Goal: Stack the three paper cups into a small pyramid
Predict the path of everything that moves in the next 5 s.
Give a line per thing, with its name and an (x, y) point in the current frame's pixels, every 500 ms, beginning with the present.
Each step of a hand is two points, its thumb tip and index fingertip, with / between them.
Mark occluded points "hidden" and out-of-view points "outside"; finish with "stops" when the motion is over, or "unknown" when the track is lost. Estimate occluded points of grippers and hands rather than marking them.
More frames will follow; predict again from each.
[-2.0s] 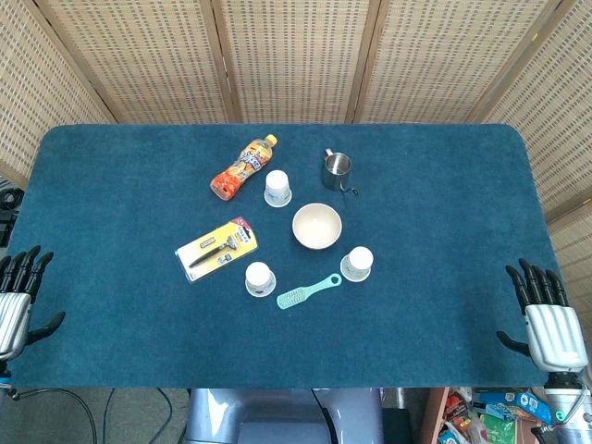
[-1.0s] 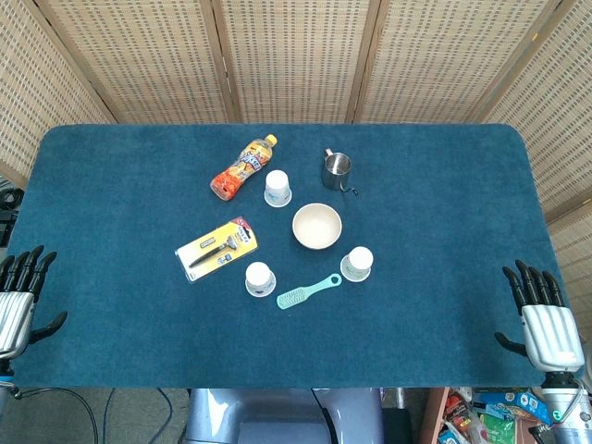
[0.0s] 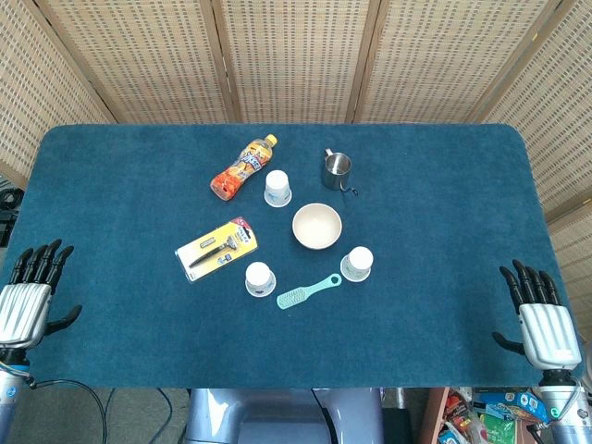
left robot hand: (80, 306)/(73, 247) (85, 295)/(79, 236) (141, 242)/(148, 184) (182, 206)/(196, 155) (222, 191)/(239, 144) (249, 194)/(269, 152) (261, 201)/(281, 161) (264, 205)/(284, 166) (263, 205)/(282, 168) (265, 203)/(282, 168) (269, 198)/(287, 163)
right robot hand: (493, 333)/(500, 267) (492, 333)/(500, 267) (500, 330)/(511, 265) (506, 327)/(519, 264) (518, 324)/(537, 261) (530, 324)/(552, 262) (534, 322)/(558, 260) (535, 321)/(559, 259) (534, 319)/(559, 257) stops

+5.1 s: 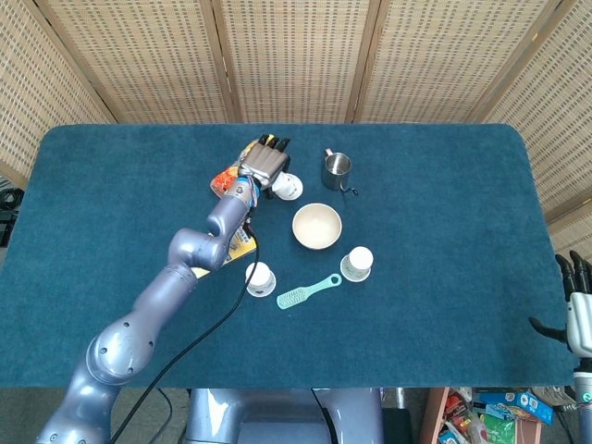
white paper cup: (285, 185) (282, 220) (240, 236) (217, 256) (212, 272) (212, 276) (220, 278) (231, 277) stops
left robot hand: (270, 197)/(289, 162) (265, 228)/(291, 196) (216, 250)/(245, 213) (194, 268)/(220, 233) (190, 282)/(217, 249) (191, 286)/(218, 254) (202, 288)/(228, 257) (214, 288)/(238, 257) (218, 290)/(243, 256) (216, 285)/(243, 244) (212, 273)/(239, 227)
right robot hand: (530, 318)/(556, 255) (521, 317)/(545, 253) (516, 316)/(542, 252) (509, 319)/(532, 253) (510, 319)/(533, 253) (509, 318)/(535, 253) (511, 317)/(538, 252) (511, 317)/(540, 252) (512, 318)/(541, 252) (509, 319)/(537, 253) (503, 321)/(528, 255)

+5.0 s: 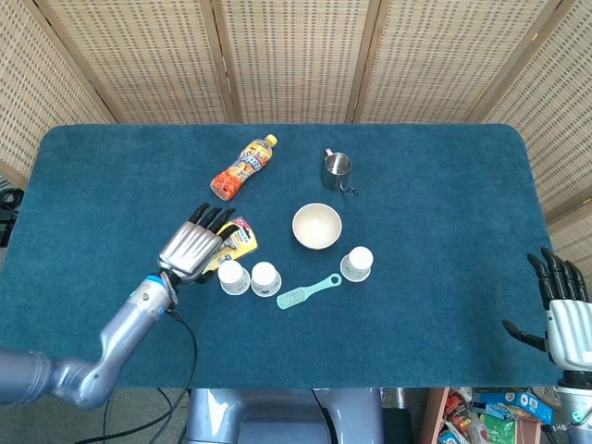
white paper cup: (357, 265) (357, 265) (357, 265) (357, 265) (357, 265) (357, 265) (356, 265) (350, 265) (346, 254) (315, 255) (277, 262)
left robot hand: (212, 273)/(239, 227) (135, 295)/(137, 241) (117, 310)/(112, 257) (114, 313)/(109, 260) (115, 311)/(112, 258) (115, 309)/(112, 256) (115, 307)/(111, 254) (113, 306)/(109, 253) (111, 305)/(107, 252) (107, 305)/(103, 252) (105, 305)/(100, 250)
right robot hand: (503, 321)/(528, 255) (487, 327)/(502, 262) (474, 330)/(483, 264) (430, 308)/(427, 254) (391, 288)/(383, 241) (374, 282)/(367, 238) (364, 280)/(359, 241) (357, 278)/(352, 241) (352, 268)/(347, 229) (323, 269)/(316, 230) (286, 276)/(276, 235)

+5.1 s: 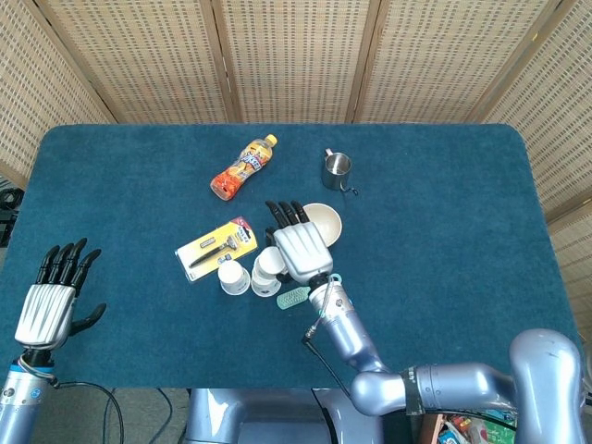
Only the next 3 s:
white paper cup: (269, 264) (249, 267) stops
right robot hand: (278, 277)/(268, 237) (256, 280)/(244, 240) (253, 282)/(241, 241) (259, 283)/(242, 235) (294, 272)/(275, 216) (367, 275)/(357, 212) (413, 292)/(410, 228)

